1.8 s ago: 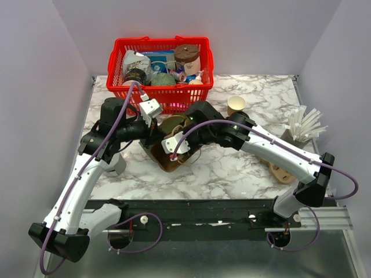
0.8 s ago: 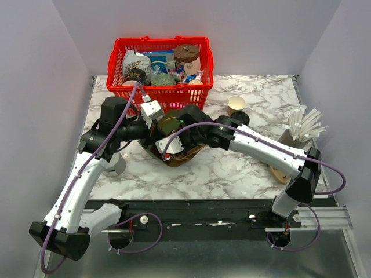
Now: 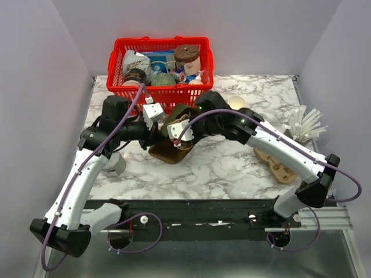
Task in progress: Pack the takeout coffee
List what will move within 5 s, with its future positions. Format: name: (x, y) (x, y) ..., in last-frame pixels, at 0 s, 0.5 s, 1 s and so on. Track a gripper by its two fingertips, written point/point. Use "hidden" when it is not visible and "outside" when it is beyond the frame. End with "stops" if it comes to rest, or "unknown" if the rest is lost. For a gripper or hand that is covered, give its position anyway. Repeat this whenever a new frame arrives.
green paper bag: (174, 134) (177, 144) (173, 144) (171, 145) (171, 145) (170, 144) (170, 144) (171, 142) (174, 146) (184, 146) (189, 147)
cardboard cup carrier: (181, 131) (181, 140) (176, 136) (173, 134) (173, 133) (173, 131) (173, 130) (173, 125) (177, 131) (181, 143) (184, 150)
robot's left gripper: (166, 138)/(166, 138) (165, 131)/(166, 132) (153, 110)/(163, 124) (148, 122)/(157, 139) (158, 135)/(158, 136) (151, 128)/(156, 142) (156, 122)/(159, 131) (159, 143)/(159, 143) (173, 143)/(173, 143) (173, 121)/(176, 137) (147, 97)/(161, 116)
robot's right gripper: (190, 129)/(188, 122) (191, 137)/(189, 129) (185, 138)/(183, 131) (183, 137)/(181, 130) (184, 136)/(183, 129) (184, 134)/(184, 127) (184, 134)/(184, 127) (185, 124)/(185, 117) (186, 129)/(185, 122) (190, 136)/(188, 130) (191, 144)/(188, 138)

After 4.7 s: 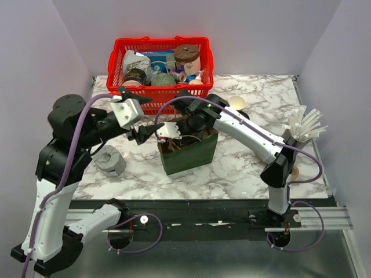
green paper bag: (188, 147) (189, 147) (189, 147) (189, 147) (188, 148) (187, 148) (187, 146) (187, 144) (186, 143) (181, 135) (178, 136)
cardboard cup carrier: (183, 148) (185, 152) hidden hidden hidden hidden hidden hidden hidden (177, 143) (174, 139)
robot's left gripper: (154, 98)/(165, 121) (146, 98)/(161, 117) (146, 102)/(161, 119) (148, 101)/(162, 118) (145, 100)/(162, 117) (149, 79)/(168, 97) (155, 79)/(170, 94) (155, 102)/(167, 114) (168, 113)/(174, 120) (172, 116)/(172, 116) (171, 127)/(171, 127)
robot's right gripper: (190, 142)/(188, 136) (191, 145)/(189, 139) (192, 145)/(189, 139) (193, 146)/(188, 135) (194, 145)/(189, 133) (190, 130)/(188, 114) (203, 109)/(206, 93) (210, 106)/(216, 91) (208, 111)/(212, 97) stops

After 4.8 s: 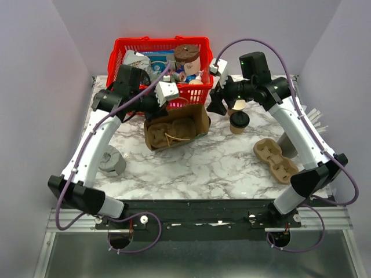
green paper bag: (177, 127) (180, 145) (176, 152) (174, 147) (173, 141) stops
cardboard cup carrier: (172, 132) (177, 147) (174, 151) (173, 151) (172, 150) (172, 151) (172, 151) (172, 151) hidden hidden hidden
coffee cup with black lid: (239, 122) (239, 122) (239, 122) (239, 122) (239, 122) (239, 122) (239, 122) (239, 122) (244, 118) (234, 95) (212, 87)
robot's left gripper: (168, 114)/(168, 114) (171, 137)/(171, 137) (169, 133)/(169, 133) (171, 131)/(171, 131) (167, 117)/(174, 127) (165, 115)/(173, 125) (165, 114)/(173, 123) (164, 113)/(173, 123) (164, 106)/(177, 122) (157, 86)/(172, 103) (146, 102)/(157, 116)
robot's right gripper: (207, 109)/(213, 97) (208, 115)/(214, 103) (220, 108)/(229, 97) (228, 109)/(241, 99) (232, 114)/(245, 105) (232, 120)/(245, 112) (233, 122)/(245, 113) (235, 122)/(246, 114) (240, 120)/(250, 111) (236, 103)/(246, 92) (221, 90)/(225, 71)

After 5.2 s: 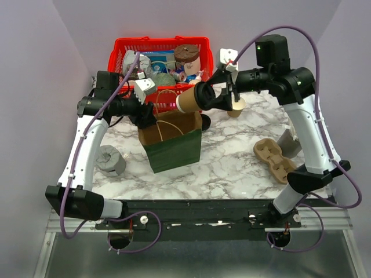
green paper bag: (171, 141) (172, 142) (170, 142) (175, 140) (185, 142) (190, 148) (187, 140) (188, 148) (191, 151) (193, 153) (192, 149)
cardboard cup carrier: hidden hidden hidden hidden (181, 146) (187, 155) hidden hidden hidden hidden hidden
coffee cup with black lid: (195, 98) (187, 106) (187, 115) (184, 119) (182, 121) hidden hidden hidden hidden hidden hidden
robot's left gripper: (151, 112)/(158, 121) (155, 121)/(156, 122) (150, 121)/(151, 124) (154, 124)/(154, 124) (165, 123)/(165, 123) (170, 131)/(170, 131) (167, 124)/(167, 124) (167, 133)/(167, 133) (172, 135)/(172, 135) (178, 142)/(178, 142) (176, 138)/(177, 140)
robot's right gripper: (206, 104)/(206, 84) (196, 112)/(195, 93) (194, 122)/(191, 103) (191, 125)/(187, 106) (193, 139)/(188, 122) (200, 152)/(194, 135) (193, 143)/(189, 125) (193, 150)/(190, 133) (199, 158)/(195, 142) (197, 160)/(192, 143) (193, 157)/(189, 140)

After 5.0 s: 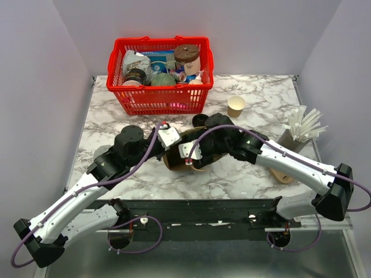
green paper bag: (192, 149) (194, 151) (193, 145) (195, 150) (197, 155) (201, 159) (200, 159) (200, 158) (198, 153) (197, 152) (196, 152)
robot's left gripper: (176, 138)/(177, 140) (159, 132)/(169, 155) (162, 132)/(174, 149) (160, 96)/(174, 113) (177, 124)/(182, 142) (180, 134)/(184, 147) (186, 150)/(186, 150) (188, 144)/(188, 144) (188, 140)/(188, 140) (190, 139)/(190, 139) (176, 125)/(184, 136)
robot's right gripper: (193, 157)/(189, 140) (195, 158)/(191, 142) (192, 153)/(189, 137) (194, 154)/(190, 138) (202, 159)/(198, 143) (206, 165)/(202, 149) (204, 165)/(202, 148) (197, 162)/(196, 146) (192, 161)/(190, 144) (191, 159)/(189, 143) (190, 154)/(189, 138)

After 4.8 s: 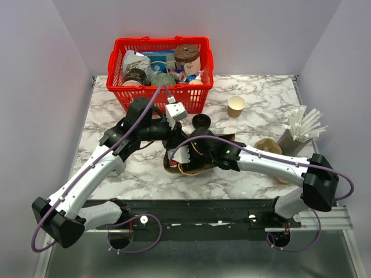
green paper bag: (197, 153) (194, 149) (197, 148) (198, 148) (197, 147) (198, 146) (199, 144) (199, 142) (201, 141) (204, 140) (208, 140)
robot's left gripper: (189, 138)/(190, 141) (163, 125)/(174, 138) (160, 145)/(171, 155) (171, 149)/(171, 149) (171, 151)/(171, 151) (171, 151)/(171, 151) (160, 134)/(173, 145) (158, 129)/(171, 141) (164, 108)/(178, 122) (167, 105)/(180, 119) (174, 105)/(184, 120)
robot's right gripper: (191, 157)/(189, 141) (192, 152)/(191, 136) (194, 152)/(194, 136) (195, 151)/(195, 135) (195, 151)/(195, 135) (196, 154)/(196, 138) (204, 154)/(204, 139) (203, 152)/(203, 137) (204, 150)/(204, 134) (204, 149)/(205, 130) (203, 146)/(205, 124)

